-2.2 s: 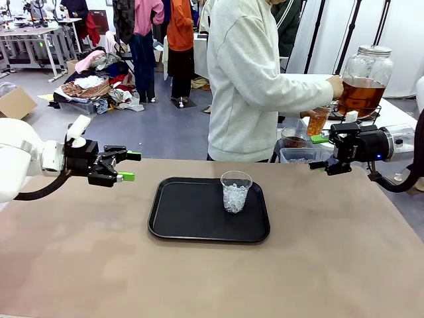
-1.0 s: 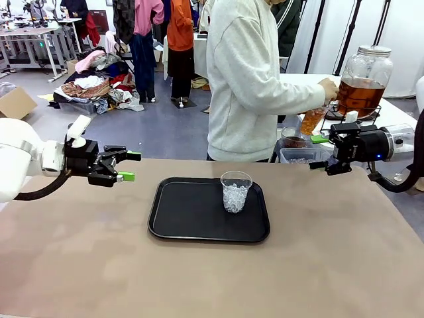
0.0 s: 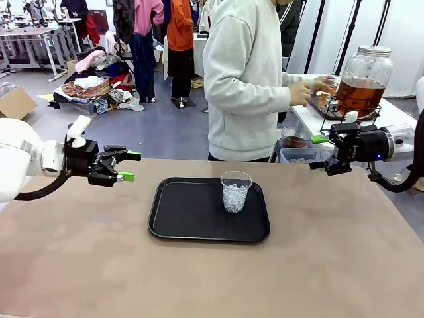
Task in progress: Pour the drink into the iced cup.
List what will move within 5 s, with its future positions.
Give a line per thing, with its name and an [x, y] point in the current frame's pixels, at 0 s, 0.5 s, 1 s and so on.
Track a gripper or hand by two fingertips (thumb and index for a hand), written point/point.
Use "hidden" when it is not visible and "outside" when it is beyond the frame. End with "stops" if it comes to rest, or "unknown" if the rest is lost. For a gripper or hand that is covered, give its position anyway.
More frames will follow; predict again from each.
hand on the left: [308, 92]/[311, 93] [301, 96]/[304, 97] [297, 99]/[300, 99] [293, 102]/[298, 101] [286, 103]/[291, 104] [277, 104]/[280, 106] [249, 124]/[250, 128] [207, 156]/[205, 160] [193, 158]/[189, 162] stops
hand on the right: [332, 89]/[335, 79] [340, 91]/[346, 84] [322, 107]/[326, 106] [298, 127]/[298, 131] [285, 139]/[285, 145] [280, 146]/[282, 149] [273, 152]/[277, 155] [260, 146]/[261, 150] [248, 132]/[245, 139] [244, 136]/[243, 150] [241, 140]/[240, 161]

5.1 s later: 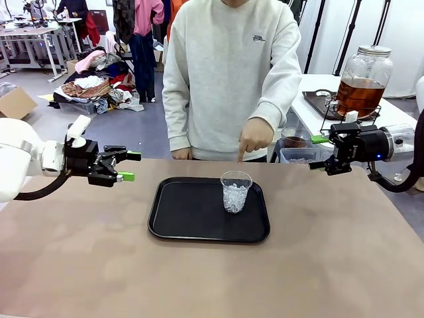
hand on the left: [191, 158]/[187, 162] [187, 158]/[184, 162] [184, 158]/[180, 162] [189, 158]/[185, 161] [189, 158]/[185, 161] [181, 160]/[178, 164] stops
hand on the right: [240, 141]/[239, 163] [239, 145]/[238, 168] [238, 150]/[237, 172] [235, 149]/[235, 173] [238, 148]/[238, 172] [238, 150]/[238, 174] [238, 150]/[238, 173] [237, 147]/[237, 170] stops
robot's right gripper: [310, 166]/[311, 140] [310, 166]/[311, 140] [310, 166]/[311, 140] [309, 165]/[311, 140] [306, 159]/[311, 146] [302, 158]/[307, 151] [302, 156]/[307, 151] [292, 156]/[296, 166] [272, 170]/[275, 187] stops

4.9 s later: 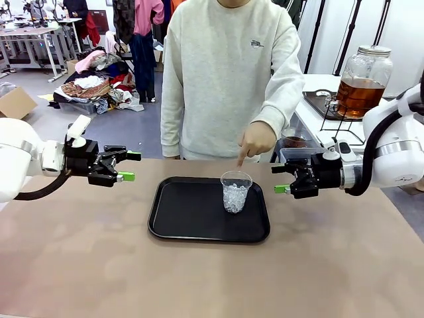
hand on the right: [240, 145]/[238, 167] [239, 145]/[237, 167] [238, 146]/[236, 167] [236, 146]/[235, 168] [235, 146]/[235, 167] [237, 145]/[237, 167] [237, 144]/[237, 166] [236, 143]/[235, 166] [237, 144]/[236, 166] [237, 142]/[237, 164] [255, 138]/[258, 147]
robot's right gripper: [272, 170]/[274, 187] [264, 174]/[267, 193] [257, 178]/[261, 197] [251, 181]/[255, 199] [246, 183]/[251, 201] [244, 182]/[248, 200] [239, 183]/[243, 200] [235, 184]/[239, 202] [230, 185]/[232, 202] [226, 182]/[226, 198] [224, 183]/[223, 199]

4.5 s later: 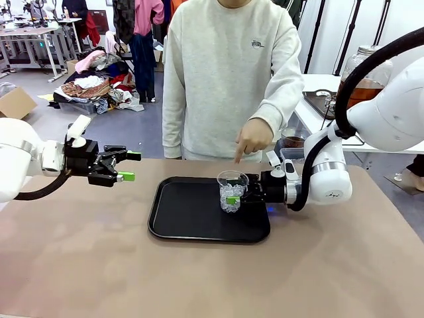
clear plastic cup with ice: [232, 191] [231, 191] [230, 191] [231, 189] [240, 169] [245, 150] [246, 145] stops
hand on the right: [237, 142]/[237, 164] [255, 138]/[258, 147] [265, 154]/[269, 159] outside outside [266, 136]/[270, 142] [262, 121]/[263, 127] [257, 105]/[239, 107] [258, 121]/[231, 119] [260, 140]/[229, 134] [260, 140]/[229, 134]
robot's right gripper: [226, 182]/[226, 198] [224, 183]/[223, 199] [222, 185]/[221, 196] [222, 185]/[221, 196] [232, 165]/[231, 176] [236, 144]/[236, 155] [236, 140]/[237, 150] stops

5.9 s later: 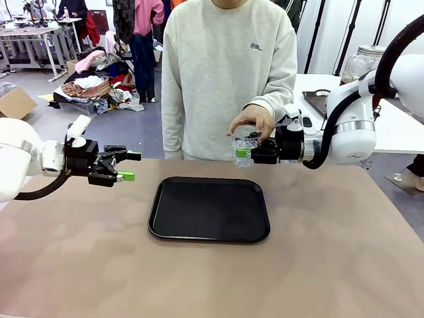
clear plastic cup with ice: [244, 146] [244, 143] [244, 140] [245, 136] [247, 132] [253, 128] [274, 123] [296, 117] [306, 117] [314, 119] [321, 121]
hand on the left: outside outside outside outside outside outside outside [315, 109]/[317, 113] [321, 104]/[324, 106] [329, 98]/[332, 98] [335, 93]/[340, 92]
hand on the right: [260, 140]/[229, 134] [259, 137]/[228, 131] [258, 133]/[227, 127] [258, 129]/[229, 123] [258, 124]/[233, 119] [262, 119]/[242, 114] [282, 113]/[276, 109] [302, 107]/[310, 104] [309, 110]/[320, 106] [313, 115]/[322, 110] [315, 119]/[325, 114]
robot's right gripper: [235, 141]/[236, 151] [236, 140]/[237, 151] [245, 141]/[247, 153] [259, 147]/[261, 158] [271, 151]/[274, 163] [277, 156]/[282, 169] [281, 159]/[287, 174] stops

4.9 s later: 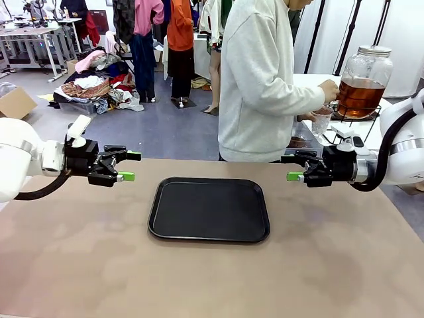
clear plastic cup with ice: [321, 121] [320, 121] [320, 121] [320, 121] [319, 121] [319, 121] [319, 121] [319, 121] [317, 121] [320, 107] [324, 91]
hand on the left: [335, 93]/[339, 92] [338, 92]/[342, 91] [340, 91]/[345, 89] [341, 90]/[348, 86] [343, 89]/[351, 83] [343, 88]/[352, 82] [343, 88]/[351, 82] [340, 91]/[345, 88] [335, 90]/[340, 90] [328, 95]/[332, 96] [319, 100]/[322, 103]
hand on the right: [315, 119]/[325, 114] [315, 119]/[324, 114] [314, 119]/[324, 114] [313, 118]/[323, 114] [312, 118]/[323, 114] [312, 118]/[323, 114] [312, 118]/[323, 114] [312, 118]/[323, 114] [310, 117]/[321, 113] [318, 104]/[324, 99] [328, 86]/[329, 81]

